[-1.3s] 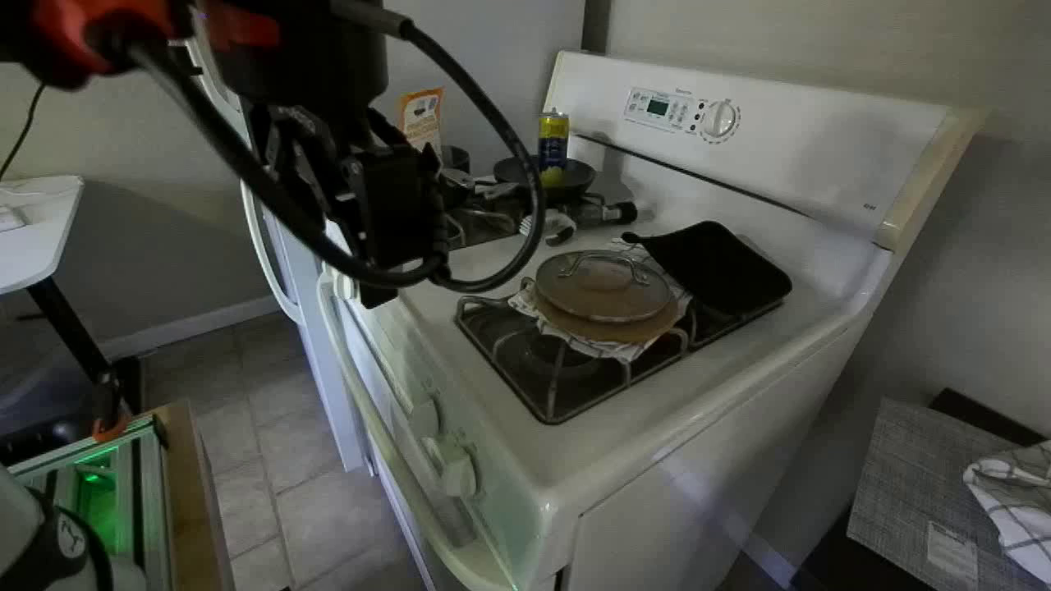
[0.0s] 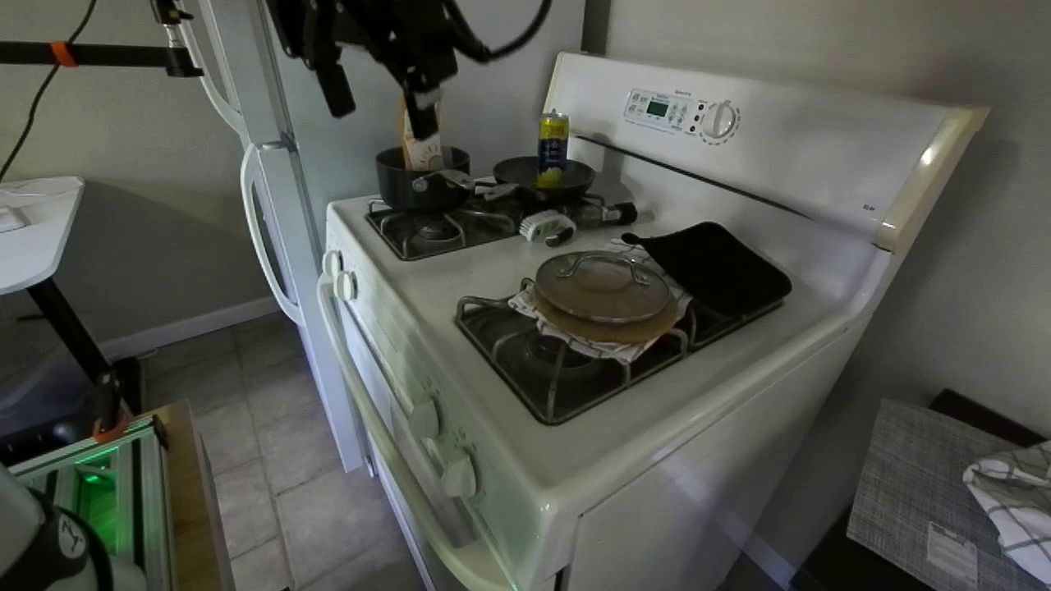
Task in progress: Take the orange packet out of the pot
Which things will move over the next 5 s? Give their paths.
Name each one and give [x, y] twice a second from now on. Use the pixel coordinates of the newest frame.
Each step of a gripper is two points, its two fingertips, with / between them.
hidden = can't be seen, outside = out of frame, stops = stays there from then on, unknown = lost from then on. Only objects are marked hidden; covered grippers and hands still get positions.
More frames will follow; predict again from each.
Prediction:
orange and white packet: [424, 141] [424, 141] [424, 141] [424, 141] [424, 141] [424, 141] [425, 142] [424, 132] [441, 60] [478, 49] [575, 65]
black robot gripper: [342, 115]/[425, 136] [371, 44]/[445, 46] [372, 39]/[446, 41] [376, 51]/[441, 54] [387, 69]/[444, 76] [405, 92]/[447, 104] [422, 105]/[433, 111] [415, 96]/[418, 99] [422, 12]/[427, 12] [453, 0]/[458, 0] [549, 0]/[554, 3]

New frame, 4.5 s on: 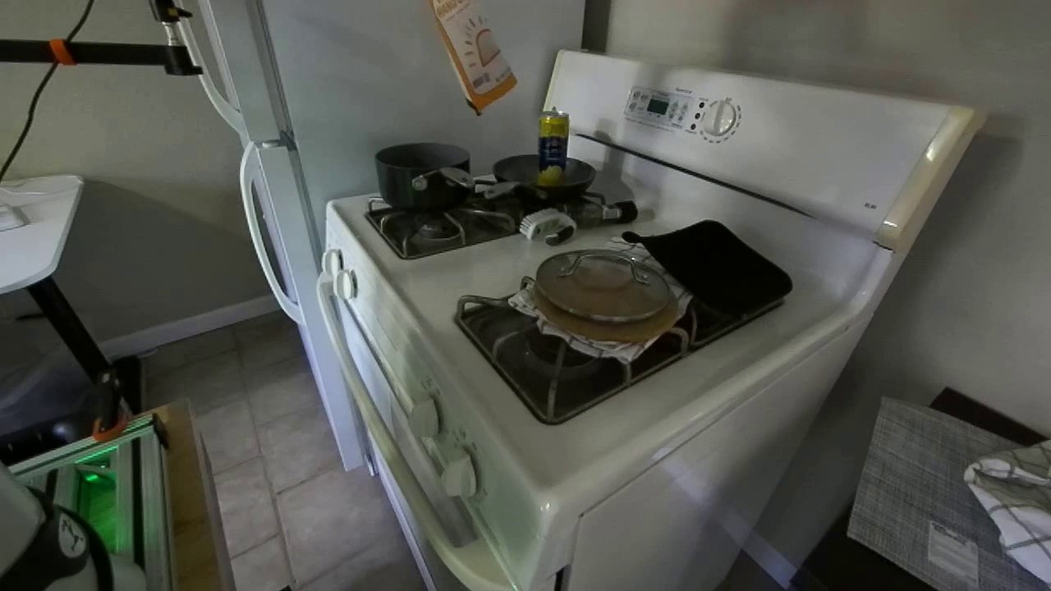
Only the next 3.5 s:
orange and white packet: [471, 48] [568, 64] [654, 102] [702, 122] [723, 142] [757, 181] [794, 206] [754, 213]
black robot gripper: [447, 0]/[452, 0] [542, 0]/[547, 3] [638, 37]/[642, 40] [693, 57]/[698, 61] [724, 82]/[728, 86] [768, 125]/[773, 128] [801, 151]/[806, 155] [752, 164]/[757, 167]

